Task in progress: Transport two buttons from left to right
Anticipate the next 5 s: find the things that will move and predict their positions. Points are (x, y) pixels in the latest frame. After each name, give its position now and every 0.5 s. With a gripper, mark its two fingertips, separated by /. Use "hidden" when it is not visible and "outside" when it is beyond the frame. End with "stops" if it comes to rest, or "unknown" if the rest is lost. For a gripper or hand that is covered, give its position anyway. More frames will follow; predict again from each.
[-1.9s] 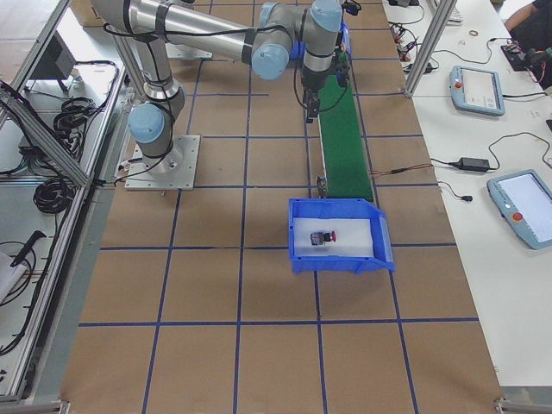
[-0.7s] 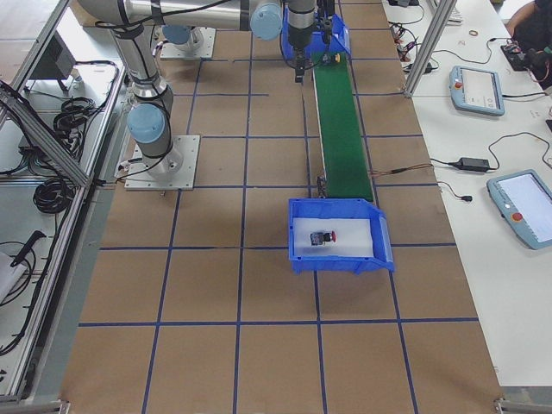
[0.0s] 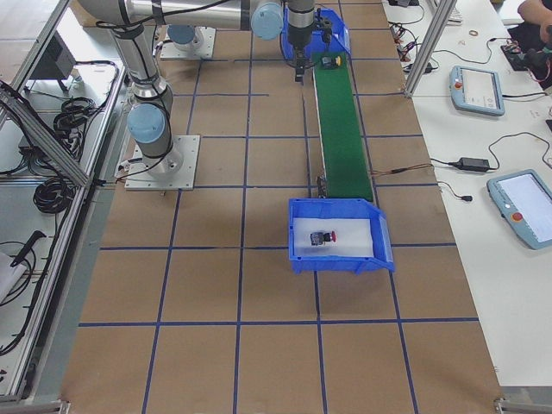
yellow push button: (331, 62) (332, 64) (332, 67) (332, 69) (332, 71) (333, 73) (333, 76) (333, 78) (334, 80) (334, 83) (335, 85)
robot's left gripper: outside outside outside outside outside outside outside/(298, 4) outside/(304, 3) outside/(307, 2) outside/(305, 1) outside
robot's right gripper: (296, 64)/(298, 81) (296, 64)/(298, 81) (296, 65)/(298, 81) (296, 65)/(298, 81) (296, 65)/(297, 82) (295, 66)/(297, 82) (295, 65)/(297, 82) (295, 65)/(297, 82) (299, 73)/(301, 89) stops

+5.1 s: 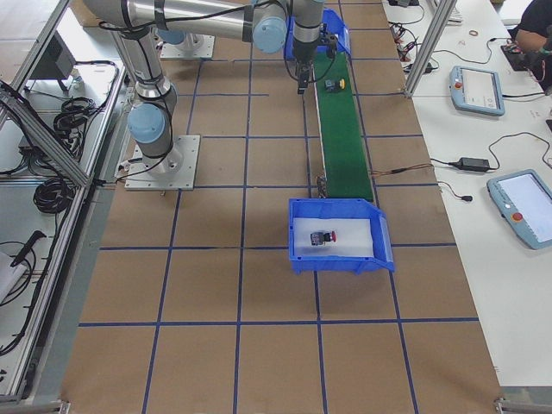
yellow push button: (335, 85) (335, 88) (336, 90) (336, 92) (336, 94) (336, 97) (336, 99) (337, 102) (337, 104) (338, 106) (338, 108)

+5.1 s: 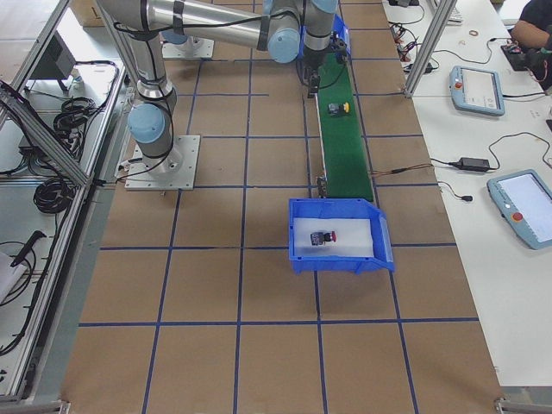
yellow push button: (338, 109) (338, 111) (339, 114) (339, 116) (340, 118) (341, 120) (340, 116) (340, 110) (341, 138) (343, 192) (344, 218)
robot's right gripper: (308, 79)/(311, 97) (330, 89)/(334, 106) (337, 99)/(339, 117) (338, 105)/(339, 123) (338, 108)/(338, 125) (337, 111)/(336, 127) (335, 116)/(335, 124) (336, 107)/(336, 115) (336, 118)/(338, 126) (335, 186)/(339, 197) (336, 227)/(341, 238)

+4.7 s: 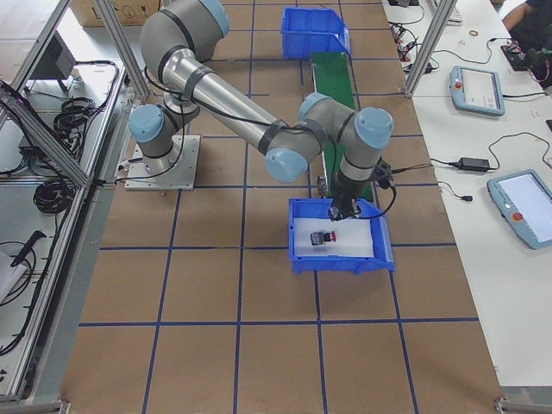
yellow push button: (343, 213) (344, 221) (345, 229) (347, 233) (351, 235) (356, 236) stops
robot's right gripper: (336, 210)/(340, 221) (333, 228)/(337, 239) (334, 228)/(337, 239) (342, 229)/(345, 240) (350, 233)/(353, 244) (351, 232)/(354, 243) (351, 232)/(354, 243) (352, 232)/(355, 244) (352, 217)/(357, 242) (349, 196)/(356, 221) (340, 169)/(347, 194)

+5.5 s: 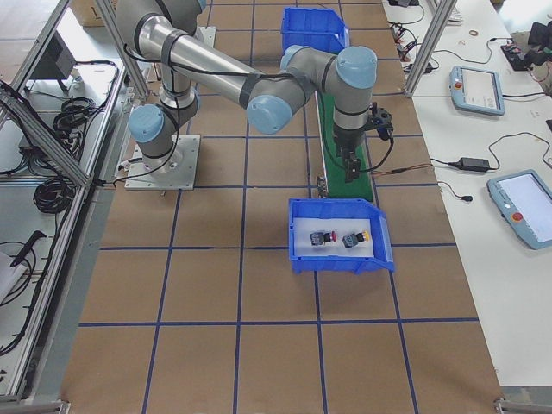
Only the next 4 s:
robot's right gripper: (341, 156)/(349, 180) (330, 108)/(336, 130) (321, 68)/(326, 87) (313, 49)/(316, 66) (312, 48)/(315, 65) stops

